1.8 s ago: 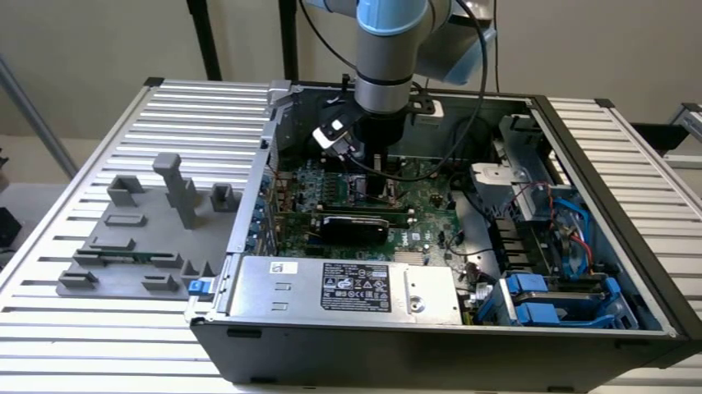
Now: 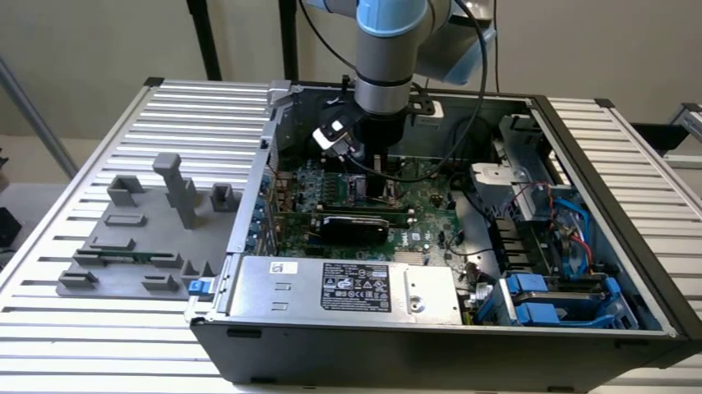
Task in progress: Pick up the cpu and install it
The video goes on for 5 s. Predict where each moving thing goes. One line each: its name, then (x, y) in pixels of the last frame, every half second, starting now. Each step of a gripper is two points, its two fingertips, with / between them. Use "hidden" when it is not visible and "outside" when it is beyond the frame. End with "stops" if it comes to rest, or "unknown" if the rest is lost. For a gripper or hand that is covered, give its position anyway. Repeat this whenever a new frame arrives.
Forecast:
gripper: (372, 201)/(371, 181) (372, 202)/(371, 180) (372, 201)/(371, 179) (373, 196)/(372, 174) (373, 192)/(372, 175) (373, 189)/(372, 180) (372, 184)/(372, 184) stops

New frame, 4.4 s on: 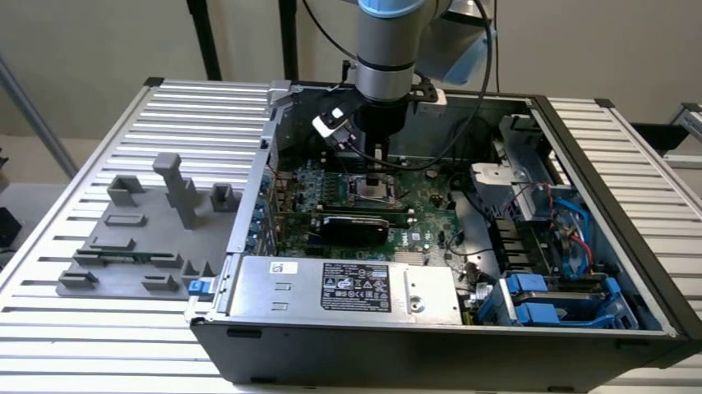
gripper: (372, 184)/(372, 184) (373, 184)/(373, 184) (378, 177)/(378, 177) (388, 170)/(388, 170) (401, 165)/(401, 165) (415, 164)/(415, 164) (428, 165)/(428, 165) (441, 167)/(441, 167) (450, 171)/(450, 171) (448, 175)/(448, 175) (439, 177)/(439, 176)

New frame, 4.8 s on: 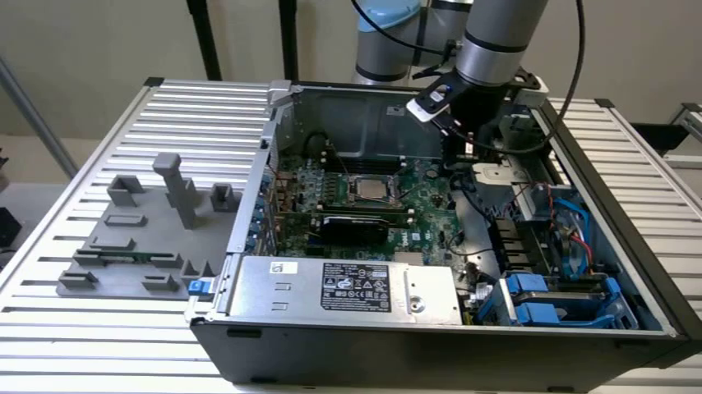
metal CPU socket retention frame: (408, 184) (408, 184) (406, 182) (404, 180) (399, 178) (394, 177) (385, 177) (372, 188) stops
gripper: (443, 176)/(443, 176) (433, 177)/(433, 177) (427, 176)/(427, 175) (420, 175)/(420, 174) (414, 174)/(414, 173) (406, 173)/(406, 173) (397, 173)/(397, 173) (387, 173)/(387, 173) (377, 174)/(377, 174) (367, 174)/(367, 174) (359, 175)/(359, 175)

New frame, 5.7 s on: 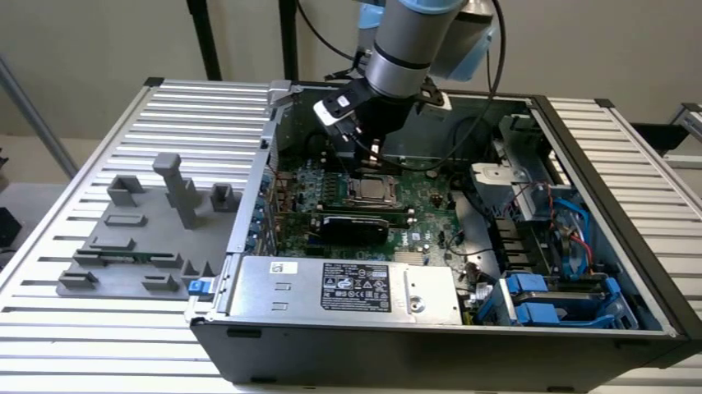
gripper: (356, 177)/(356, 177) (355, 181)/(355, 181) (352, 184)/(352, 184) (351, 187)/(351, 187) (351, 190)/(351, 190) (351, 190)/(351, 190) (349, 186)/(349, 186) (341, 184)/(341, 184) stops

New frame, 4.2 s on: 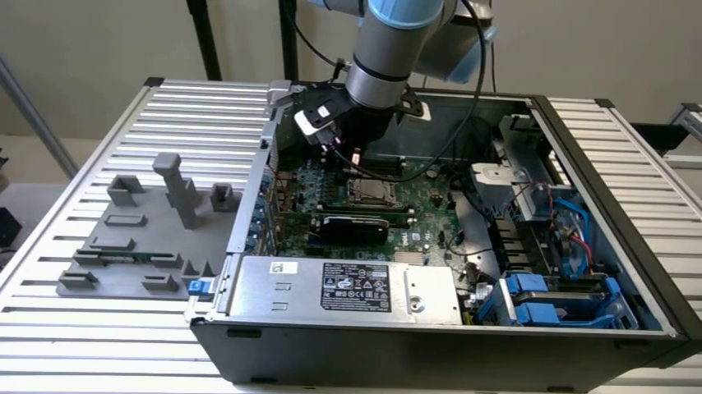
gripper: (340, 184)/(340, 184) (340, 184)/(340, 184) (339, 184)/(339, 184) (334, 182)/(334, 181) (332, 176)/(332, 175) (332, 172)/(332, 172) (331, 171)/(331, 171) (331, 170)/(331, 169) (328, 168)/(329, 168) stops

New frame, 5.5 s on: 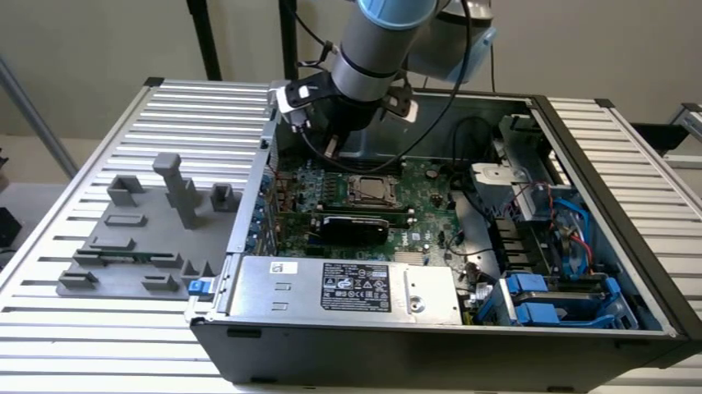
gripper: (325, 163)/(325, 163) (326, 162)/(326, 162) (327, 158)/(327, 157) (326, 156)/(326, 156) (322, 155)/(322, 155) (321, 154)/(322, 154) (323, 152)/(323, 152) (324, 149)/(324, 149) (325, 147)/(326, 147) (328, 145)/(328, 145) (332, 144)/(332, 144)

